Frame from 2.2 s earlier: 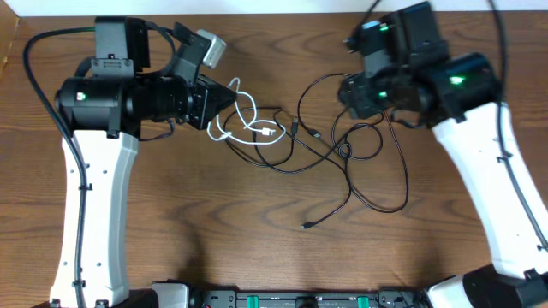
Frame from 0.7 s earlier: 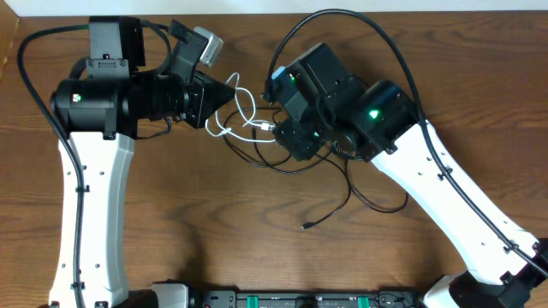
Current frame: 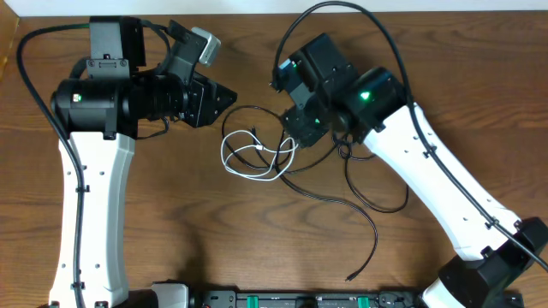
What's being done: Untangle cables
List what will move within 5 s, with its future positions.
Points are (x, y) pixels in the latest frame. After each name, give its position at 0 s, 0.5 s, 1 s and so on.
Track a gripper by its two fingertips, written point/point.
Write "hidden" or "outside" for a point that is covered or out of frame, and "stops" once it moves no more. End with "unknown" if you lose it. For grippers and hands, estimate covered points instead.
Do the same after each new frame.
white cable: (257, 157) (259, 157) (259, 157) (259, 157) (259, 157) (259, 157) (259, 157) (259, 157) (258, 153) (247, 142) (239, 144)
robot's left gripper: (216, 83)/(233, 94) (222, 92)/(238, 99) (214, 104)/(230, 108) (216, 120)/(232, 123) (218, 127)/(233, 130) (218, 128)/(233, 131) (228, 139)/(243, 141) (235, 141)/(242, 142) (238, 141)/(239, 142) (226, 103)/(227, 104) (213, 102)/(214, 103)
robot's right gripper: (287, 128)/(308, 109) (299, 119)/(322, 103) (309, 108)/(332, 94) (309, 107)/(333, 93) (312, 105)/(336, 90) (312, 105)/(336, 90) (317, 101)/(342, 87) (318, 101)/(341, 88) (318, 100)/(342, 87) (326, 97)/(346, 86) (326, 97)/(346, 87)

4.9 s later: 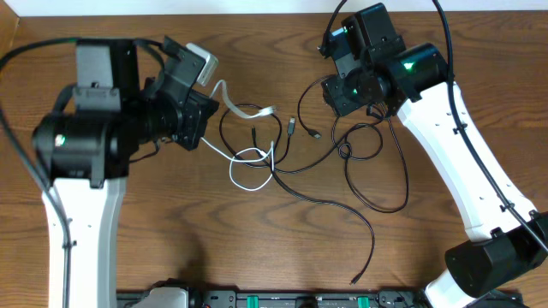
white cable: (240, 144) (238, 144) (249, 151) stops
robot's left gripper: (214, 101)/(215, 102) (216, 98)/(217, 99) (227, 94)/(247, 106) (183, 83)/(217, 90) (147, 88)/(182, 86) (156, 87)/(189, 85) (166, 85)/(198, 85) (171, 85)/(203, 86) stops
robot's right gripper: (326, 97)/(346, 86) (327, 98)/(346, 88) (324, 101)/(347, 89) (314, 112)/(336, 98) (284, 139)/(302, 125) (256, 163)/(272, 147) (252, 164)/(264, 143) (261, 171)/(270, 151) (254, 169)/(263, 149) (250, 162)/(265, 142) (248, 152)/(264, 131)

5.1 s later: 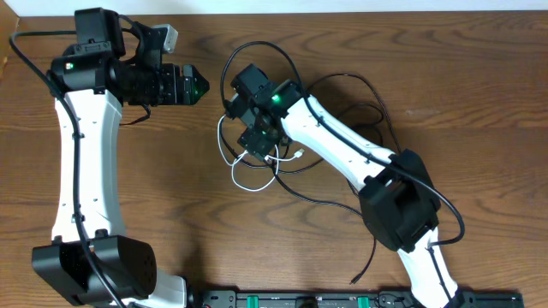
white cable: (253, 153) (253, 153) (253, 153) (253, 153) (252, 152) (252, 150) (276, 121) (306, 85) (355, 68) (435, 79) (514, 90)
short black cable: (294, 175) (294, 175) (294, 175) (294, 175) (294, 175) (294, 175) (296, 171) (299, 166) stops
robot's left gripper: (175, 84)/(206, 85) (175, 84)/(206, 86) (175, 84)/(206, 86) (175, 84)/(206, 86) (177, 84)/(207, 85) (177, 84)/(208, 85) (178, 85)/(208, 86) (178, 85)/(208, 86) (185, 85)/(215, 88) (186, 85)/(217, 89) (192, 86)/(222, 90)
robot's right gripper: (250, 150)/(266, 130) (257, 145)/(273, 126) (259, 154)/(275, 135) (259, 155)/(272, 140) (269, 152)/(269, 152) (271, 146)/(271, 146) (290, 106)/(290, 106) (323, 33)/(323, 33) (396, 14)/(396, 14) outside outside

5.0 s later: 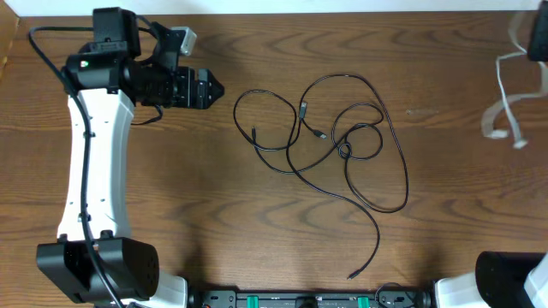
white cable: (514, 90) (505, 101) (516, 124) (511, 132) (506, 141) (501, 149) stops
robot's right gripper: outside outside outside outside outside outside (516, 78)/outside (426, 72)/(466, 72) (394, 87)/(432, 83) (365, 109)/(399, 101) (363, 119)/(393, 111)

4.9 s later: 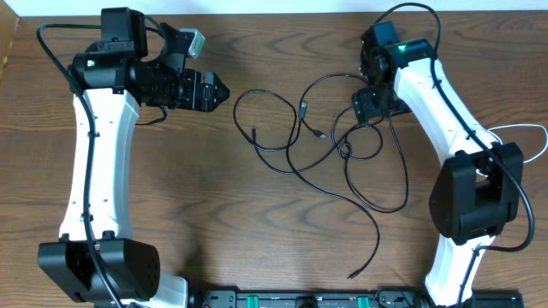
robot's right gripper: (363, 118)/(395, 110) (357, 131)/(387, 123) (350, 146)/(378, 138) (343, 152)/(369, 143) (339, 160)/(363, 152) (345, 160)/(357, 156) (345, 161)/(356, 158) (333, 149)/(352, 143) (328, 124)/(350, 117) (322, 128)/(352, 119) (337, 126)/(338, 126)

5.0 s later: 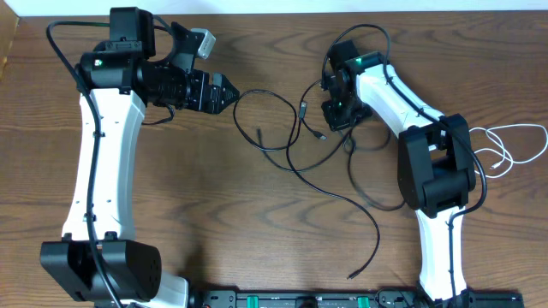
short black cable: (301, 163) (301, 163) (301, 163) (304, 162) (310, 162) (317, 164) (317, 167) (311, 173) (306, 179) stops
long knotted black cable: (354, 141) (352, 137) (353, 124) (354, 108) (349, 98) (336, 103) (321, 117) (303, 131) (289, 142) (290, 138) (284, 129)
robot's left gripper: (207, 86)/(236, 94) (207, 86)/(236, 94) (207, 86)/(236, 95) (207, 87)/(236, 95) (236, 93)/(261, 109) (253, 93)/(271, 112) (266, 94)/(276, 116) (273, 94)/(281, 117) (273, 93)/(281, 117) (274, 98)/(275, 99) (241, 85)/(242, 85)
robot's right gripper: (337, 126)/(338, 126) (333, 132)/(333, 132) (333, 96)/(333, 96) (341, 57)/(341, 57) (333, 52)/(333, 52) (328, 59)/(328, 59) (308, 79)/(308, 79) (274, 108)/(274, 108) (264, 117)/(264, 117) (265, 113)/(265, 113) (274, 102)/(274, 102)

